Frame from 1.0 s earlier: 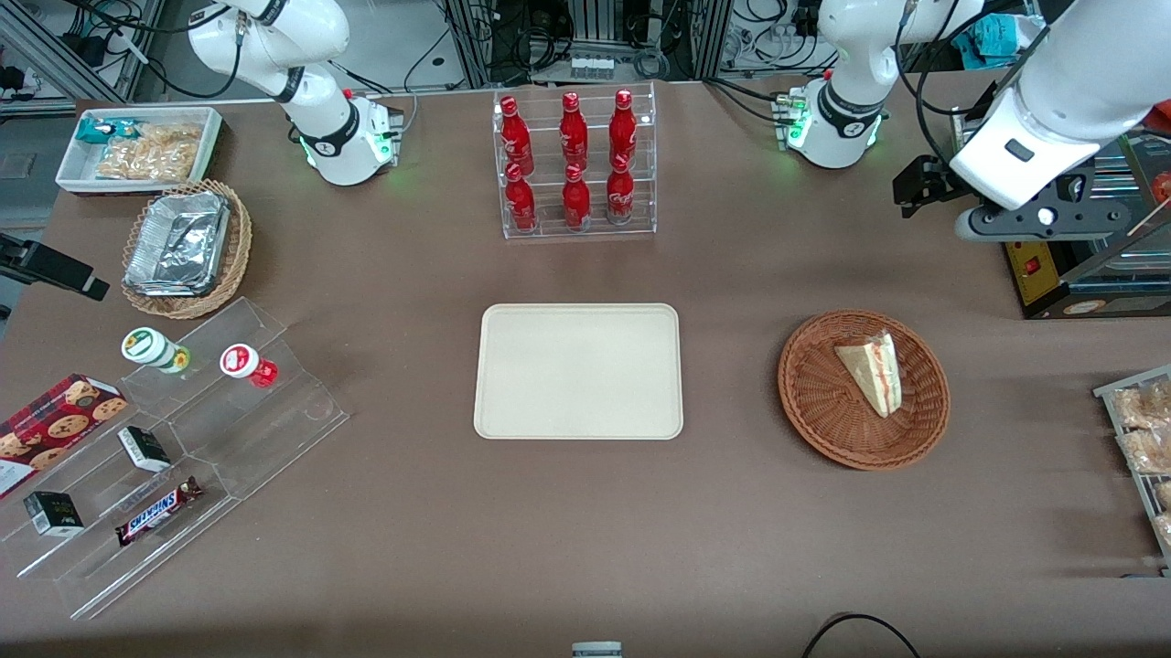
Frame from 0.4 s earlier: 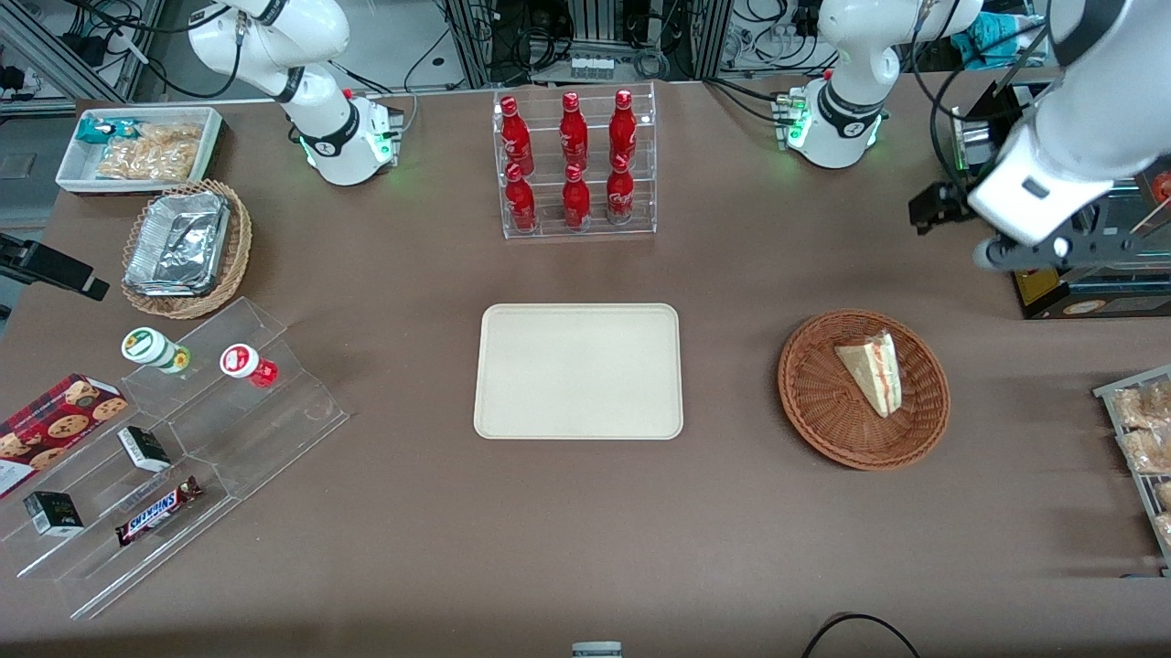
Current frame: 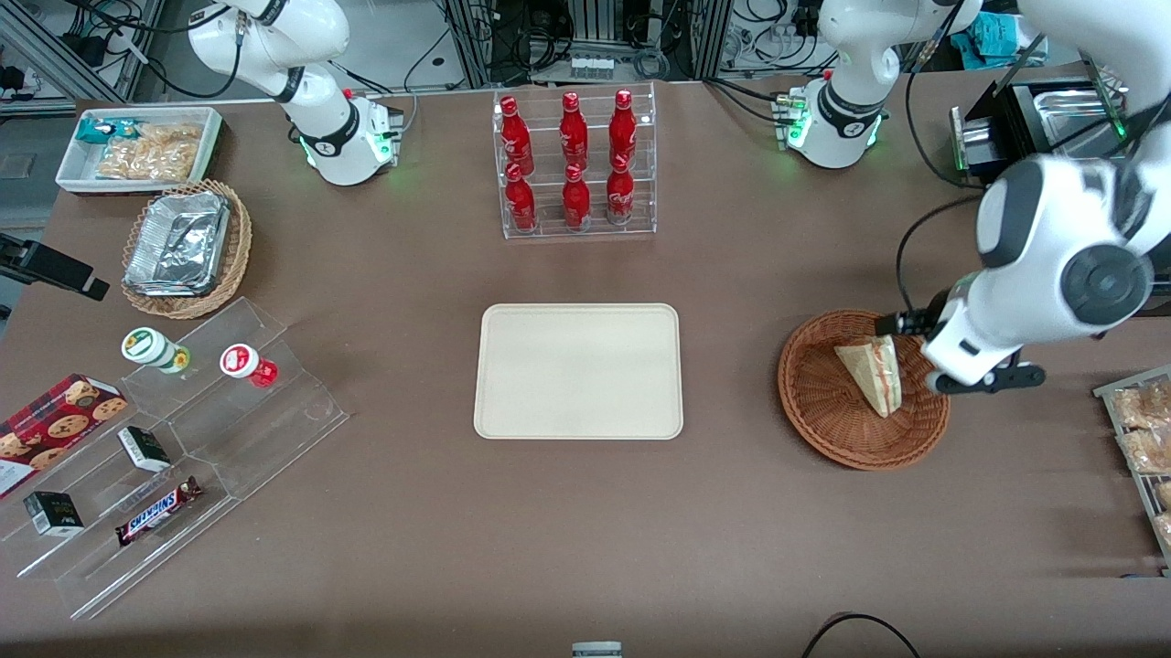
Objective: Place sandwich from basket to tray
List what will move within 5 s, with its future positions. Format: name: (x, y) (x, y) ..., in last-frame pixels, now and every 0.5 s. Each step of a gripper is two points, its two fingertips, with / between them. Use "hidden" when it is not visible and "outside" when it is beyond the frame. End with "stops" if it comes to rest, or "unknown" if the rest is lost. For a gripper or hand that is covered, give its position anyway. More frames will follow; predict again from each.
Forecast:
wedge sandwich: (873, 371) (873, 371) (873, 371) (872, 371) (855, 370) (757, 362) (673, 355) hidden hidden hidden hidden
gripper: (886, 327)/(947, 321) (873, 359)/(921, 340) (858, 379)/(900, 357) (852, 384)/(893, 363) (853, 381)/(878, 368) (817, 361)/(828, 360) (662, 329)/(673, 331) (592, 342)/(600, 343) (577, 350)/(603, 351) (656, 349)/(715, 339) (868, 259)/(942, 268)

